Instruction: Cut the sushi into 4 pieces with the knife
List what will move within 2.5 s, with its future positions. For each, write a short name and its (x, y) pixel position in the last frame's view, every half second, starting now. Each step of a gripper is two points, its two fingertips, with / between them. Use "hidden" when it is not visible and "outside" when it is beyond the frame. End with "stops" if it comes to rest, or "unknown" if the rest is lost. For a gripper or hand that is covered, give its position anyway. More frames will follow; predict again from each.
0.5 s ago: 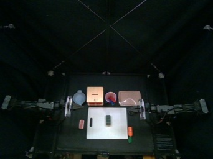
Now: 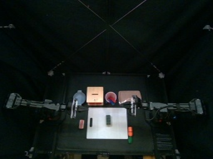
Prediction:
robot's right gripper: (123, 105)/(123, 105) (116, 108)/(116, 100) (115, 105)/(116, 97) (114, 104)/(115, 96) (114, 102)/(114, 95) (113, 102)/(113, 95)

